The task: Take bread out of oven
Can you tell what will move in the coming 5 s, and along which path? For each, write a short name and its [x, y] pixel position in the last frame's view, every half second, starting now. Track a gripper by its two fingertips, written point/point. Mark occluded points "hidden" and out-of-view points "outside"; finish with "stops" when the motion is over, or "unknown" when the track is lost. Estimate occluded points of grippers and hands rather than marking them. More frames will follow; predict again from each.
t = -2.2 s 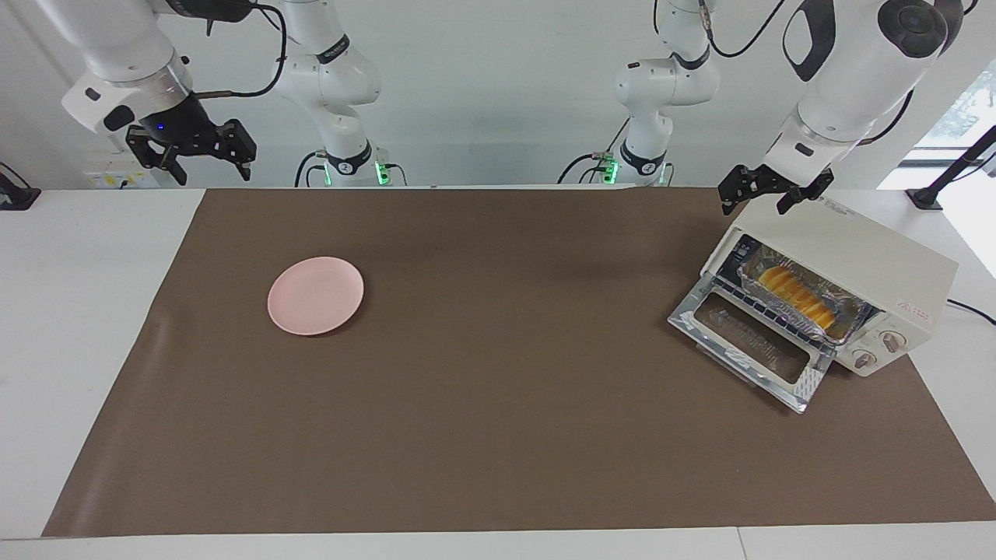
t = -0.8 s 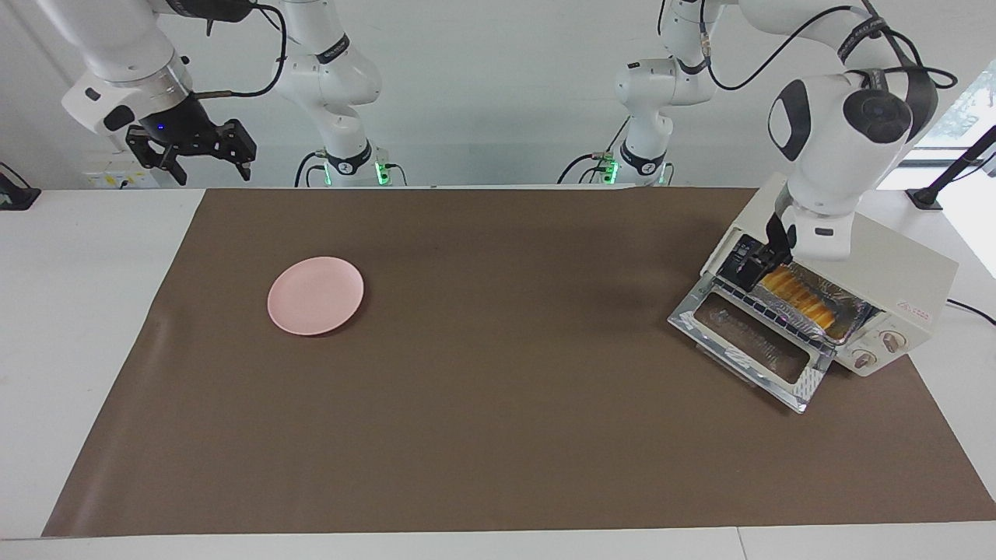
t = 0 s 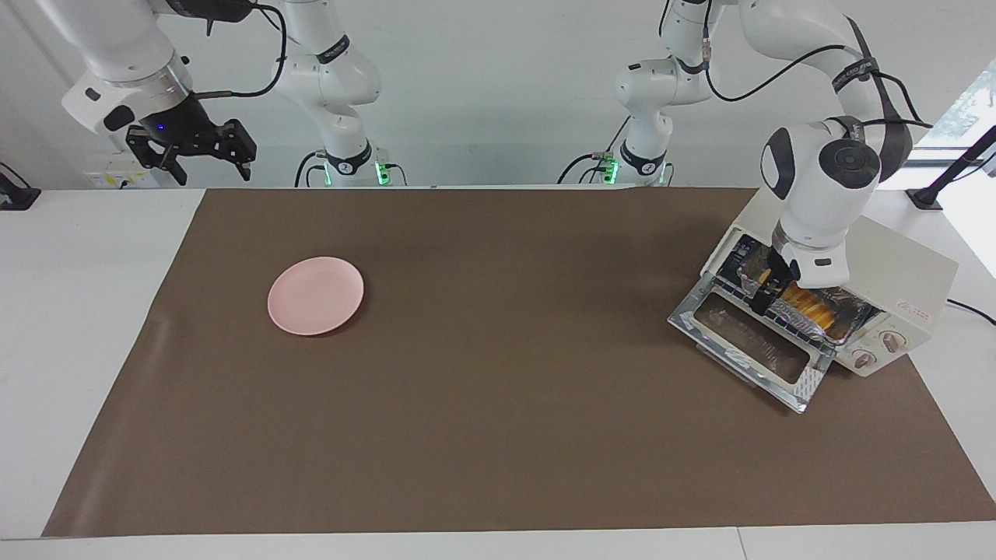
ridged yellow bread: [797, 296] [797, 296] [798, 303] [795, 305] [687, 336] [570, 325] [523, 326] stops
aluminium foil tray: [801, 297] [801, 297] [800, 303] [798, 305] [698, 329] [580, 317] [532, 319] stops
robot's left gripper: [761, 311]/[783, 284] [742, 317]/[768, 288] [732, 320]/[758, 294] [734, 312]/[736, 310] [631, 316]/[634, 315] [521, 283]/[524, 283] [486, 292]/[489, 292] [503, 294]/[539, 294] [684, 266]/[729, 254] [733, 248]/[777, 236] [724, 225]/[772, 219]
robot's right gripper: [185, 179]/[245, 176] [185, 179]/[245, 176] [185, 179]/[245, 176] [185, 179]/[245, 176] [185, 179]/[244, 176] [189, 179]/[248, 174] [190, 176]/[249, 172] [191, 176]/[251, 172] [263, 205]/[321, 200] [398, 279]/[448, 278] [475, 331]/[519, 334]

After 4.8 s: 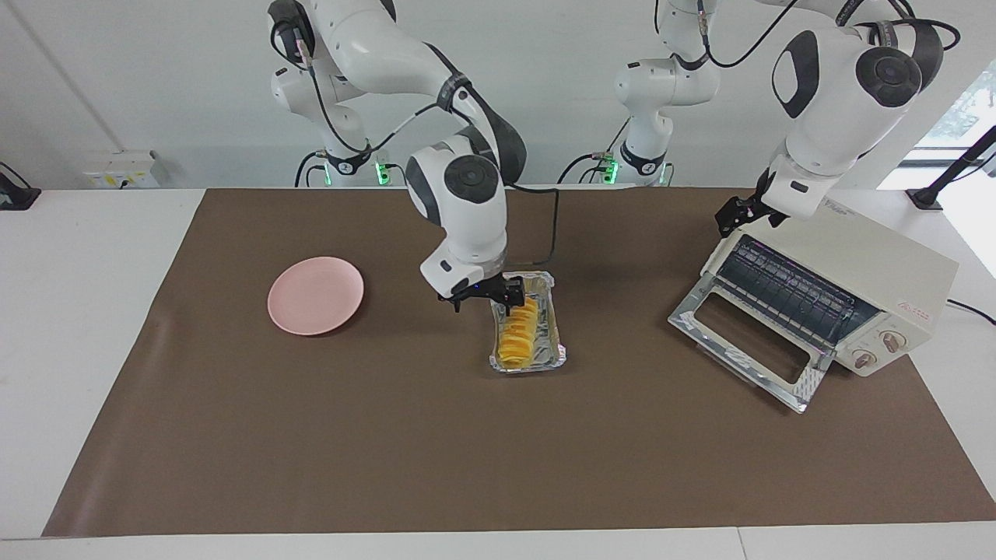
ridged yellow bread: [518, 330] [518, 330] [514, 331] [515, 330] [490, 340] [362, 372] [333, 395] [329, 402] stops
aluminium foil tray: [526, 322] [526, 322] [522, 322] [523, 321] [497, 330] [362, 363] [333, 388] [329, 395] stops
robot's left gripper: [727, 233]/[772, 223] [722, 223]/[771, 221] [728, 214]/[779, 213] stops
robot's right gripper: [457, 308]/[503, 312] [470, 335]/[514, 339] [477, 339]/[505, 342] [491, 340]/[492, 340] [454, 347]/[455, 347] [321, 385]/[322, 385] [295, 411]/[296, 411] [288, 414]/[300, 413] [273, 406]/[323, 402] [301, 402]/[352, 399] [309, 402]/[357, 399]

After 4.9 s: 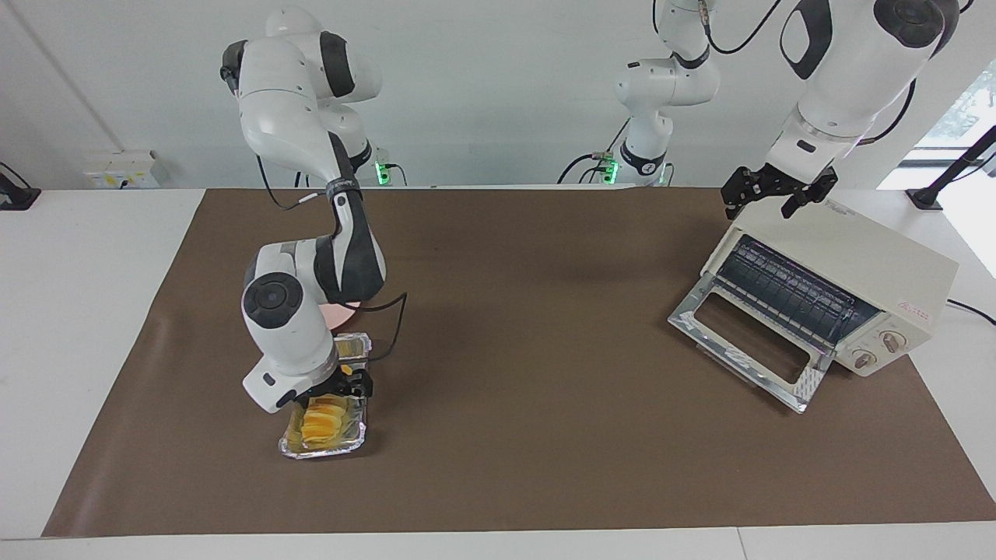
ridged yellow bread: [328, 403] [328, 403] [330, 402] [319, 392] [314, 335] [313, 293] [313, 292] [315, 298] stops
robot's right gripper: [308, 402]/[357, 400] [313, 400]/[353, 399] [326, 402]/[335, 401] [315, 394]/[318, 394] [308, 333]/[312, 333] [312, 282]/[315, 281] [306, 283]/[309, 283] [314, 294]/[317, 294] [303, 292]/[328, 290] [276, 275]/[322, 270] [231, 240]/[285, 230]

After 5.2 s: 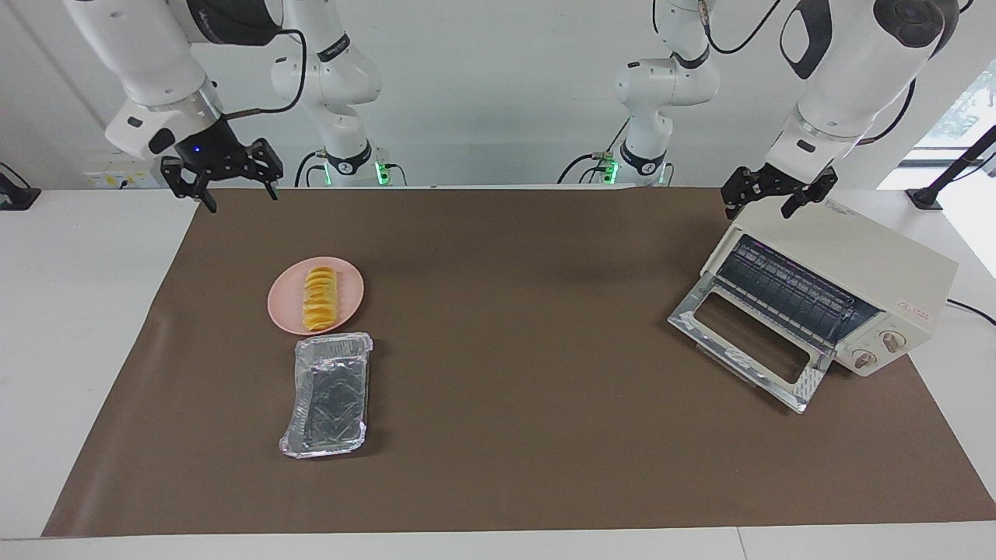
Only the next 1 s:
robot's right gripper: [216, 209]/[273, 198] [179, 187]/[240, 177] [177, 211]/[237, 202]

